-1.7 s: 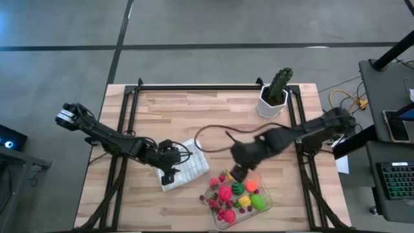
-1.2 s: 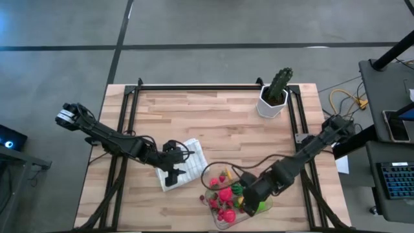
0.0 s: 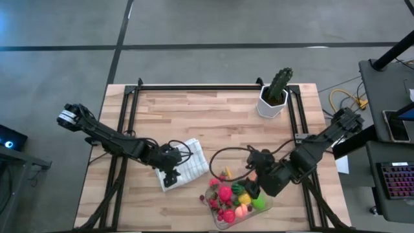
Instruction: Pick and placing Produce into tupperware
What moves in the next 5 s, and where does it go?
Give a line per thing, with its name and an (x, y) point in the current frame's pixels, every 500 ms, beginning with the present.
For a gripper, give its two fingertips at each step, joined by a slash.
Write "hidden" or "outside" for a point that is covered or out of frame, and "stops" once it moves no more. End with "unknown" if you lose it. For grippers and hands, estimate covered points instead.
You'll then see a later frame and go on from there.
small dark red berry: (202, 197) (202, 197) (202, 197) (202, 197) (202, 197) (202, 197) hidden hidden hidden hidden (196, 190)
robot's left gripper: (179, 166)/(181, 174) (183, 171)/(183, 180) (183, 169)/(184, 177) (194, 183)/(190, 192) (202, 192)/(199, 201) (203, 192)/(200, 201) (202, 194)/(200, 201) (203, 196)/(201, 201) (203, 196)/(201, 201) (202, 197)/(201, 200) (198, 186)/(197, 190)
robot's right gripper: (239, 182)/(246, 168) (242, 180)/(249, 165) (247, 172)/(259, 164) (246, 172)/(257, 162) (248, 175)/(259, 165) stops

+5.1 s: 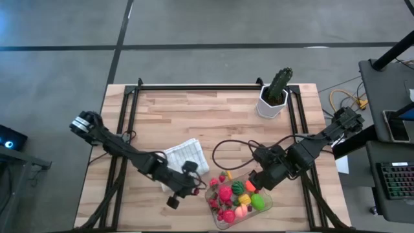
small dark red berry: (196, 192) hidden hidden (220, 202) stops
robot's left gripper: (198, 188)/(196, 192) (213, 196)/(210, 199) (220, 195)/(217, 199) (217, 168)/(213, 178) (202, 158)/(200, 169) (210, 165)/(204, 173) (214, 173)/(208, 181) (214, 180)/(207, 187) (217, 182)/(210, 190) (217, 182)/(211, 190) (216, 180)/(212, 187)
robot's right gripper: (250, 174)/(260, 162) (251, 175)/(262, 163) (252, 175)/(262, 163) (253, 176)/(262, 164) (243, 158)/(255, 148) (241, 152)/(253, 143) stops

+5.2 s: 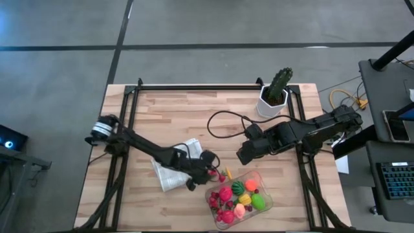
toy strawberry: (212, 172) (213, 187) (215, 202) stops
robot's left gripper: (216, 173)/(211, 179) (215, 174)/(211, 183) (220, 200)/(216, 209) (223, 194)/(219, 208) (196, 165)/(196, 178) (185, 165)/(187, 177) (182, 165)/(184, 177) (180, 161)/(182, 173) stops
robot's right gripper: (241, 152)/(254, 144) (241, 151)/(254, 143) (243, 158)/(255, 149) (243, 164)/(254, 155) (236, 161)/(249, 154) (231, 168)/(243, 160) (224, 165)/(234, 160) (226, 167)/(234, 164) (225, 171)/(234, 168) (225, 175)/(233, 172) (227, 173)/(231, 172)

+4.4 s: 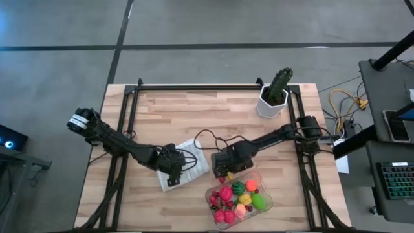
small yellow banana: (230, 173) hidden hidden hidden hidden (234, 194) (234, 195) stops
robot's left gripper: (180, 161)/(182, 172) (180, 161)/(182, 173) (181, 161)/(182, 173) (181, 161)/(183, 173) (185, 164)/(186, 176) (197, 166)/(196, 179) (211, 168)/(206, 180) (225, 175)/(218, 186) stops
robot's right gripper: (225, 174)/(234, 171) (227, 174)/(231, 173) (229, 173)/(231, 172) (221, 163)/(222, 163) (237, 194)/(237, 193) (239, 197)/(245, 191) (243, 204)/(250, 198) (246, 207)/(254, 202) (246, 206)/(254, 200) (248, 203)/(256, 198) (249, 202)/(257, 197)

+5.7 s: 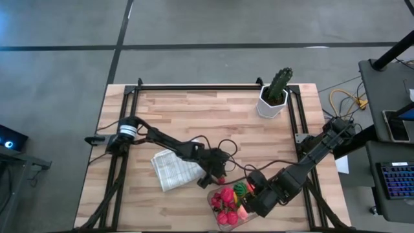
toy strawberry: (222, 179) (223, 179) (225, 177) (228, 170) (228, 176) (228, 196) (230, 207) stops
robot's left gripper: (225, 177)/(220, 184) (224, 177)/(219, 184) (226, 176)/(223, 181) (228, 166)/(225, 172) (227, 173)/(224, 180) (226, 194)/(224, 200) (232, 183)/(233, 192) (222, 184)/(217, 193) (198, 160)/(194, 169) (173, 145)/(168, 153) (165, 142)/(161, 150)
robot's right gripper: (248, 200)/(256, 195) (247, 200)/(256, 194) (247, 200)/(256, 194) (247, 198)/(255, 193) (247, 177)/(256, 174) (249, 174)/(257, 169) (254, 182)/(262, 177) (243, 189)/(249, 180) (247, 172)/(248, 165) (268, 151)/(265, 145) (276, 145)/(272, 138)

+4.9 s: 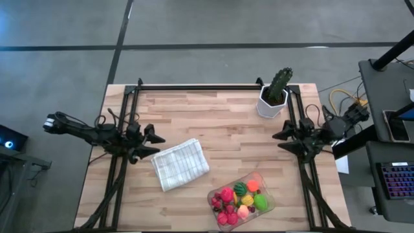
robot's left gripper: (167, 143)/(162, 151) (163, 137)/(159, 145) (166, 134)/(165, 141) (168, 137)/(167, 143) stops
robot's right gripper: (277, 145)/(272, 137) (273, 146)/(268, 140) (263, 140)/(260, 134) (259, 139)/(258, 133) stops

